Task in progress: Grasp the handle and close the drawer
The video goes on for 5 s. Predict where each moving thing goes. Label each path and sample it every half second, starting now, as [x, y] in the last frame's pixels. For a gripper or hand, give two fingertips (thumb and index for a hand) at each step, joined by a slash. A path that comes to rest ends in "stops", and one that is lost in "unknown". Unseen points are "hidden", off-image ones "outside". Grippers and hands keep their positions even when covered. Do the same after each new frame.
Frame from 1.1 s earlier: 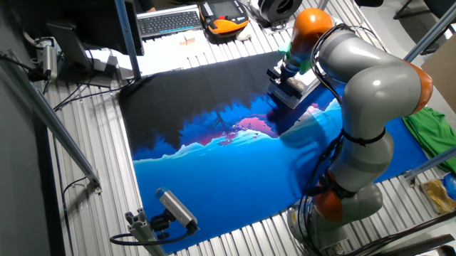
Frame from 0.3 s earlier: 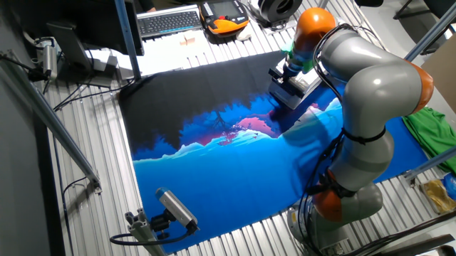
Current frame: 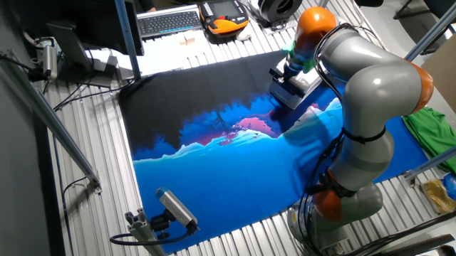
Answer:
robot gripper: [281, 80]/[286, 83] [282, 80]/[287, 82] [282, 80]/[287, 82] [282, 80]/[287, 82] [282, 80]/[287, 82] [282, 80]/[287, 83] [282, 80]/[287, 83] [282, 80]/[286, 83] [278, 79]/[284, 82] [269, 80]/[275, 84] [261, 87]/[266, 90]

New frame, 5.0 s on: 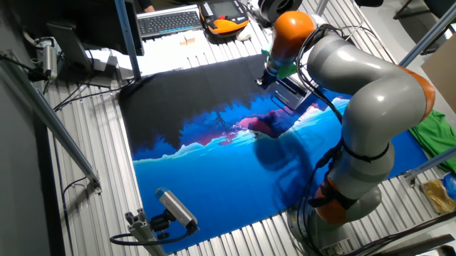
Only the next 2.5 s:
human hand: outside [167, 3]/[163, 8] [190, 6]/[187, 16] stops

